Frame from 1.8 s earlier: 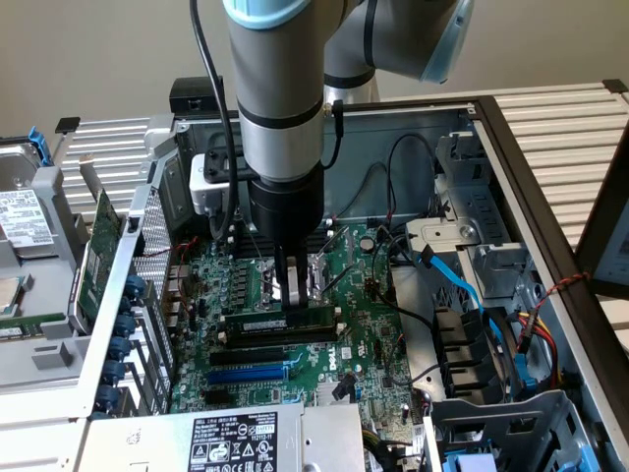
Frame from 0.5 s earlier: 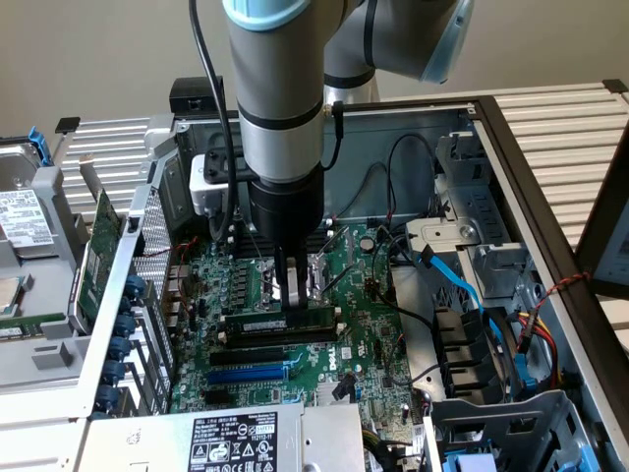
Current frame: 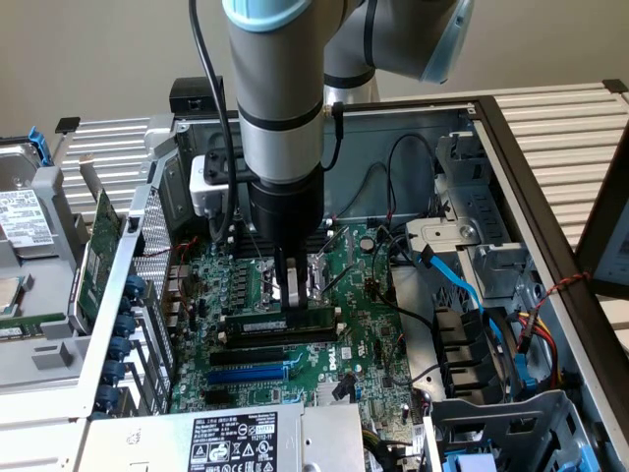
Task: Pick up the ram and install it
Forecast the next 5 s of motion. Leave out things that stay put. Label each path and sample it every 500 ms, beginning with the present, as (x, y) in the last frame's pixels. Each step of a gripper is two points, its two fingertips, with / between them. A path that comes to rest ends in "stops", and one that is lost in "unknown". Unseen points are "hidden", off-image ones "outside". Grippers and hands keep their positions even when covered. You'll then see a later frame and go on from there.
black robot gripper: (295, 326)/(295, 322) (294, 327)/(294, 322) (294, 328)/(294, 324) (294, 329)/(294, 324) (292, 331)/(292, 325) (291, 332)/(291, 324) (291, 329)/(290, 318) (290, 326)/(289, 313) (290, 321)/(289, 309) (289, 316)/(288, 307) (288, 312)/(287, 306)

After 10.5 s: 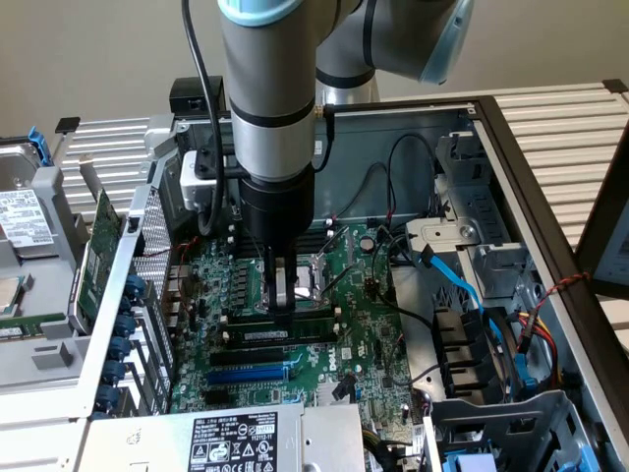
black robot gripper: (283, 324)/(283, 320) (283, 321)/(283, 317) (282, 314)/(282, 310) (281, 302)/(281, 298) (280, 295)/(280, 291) stops

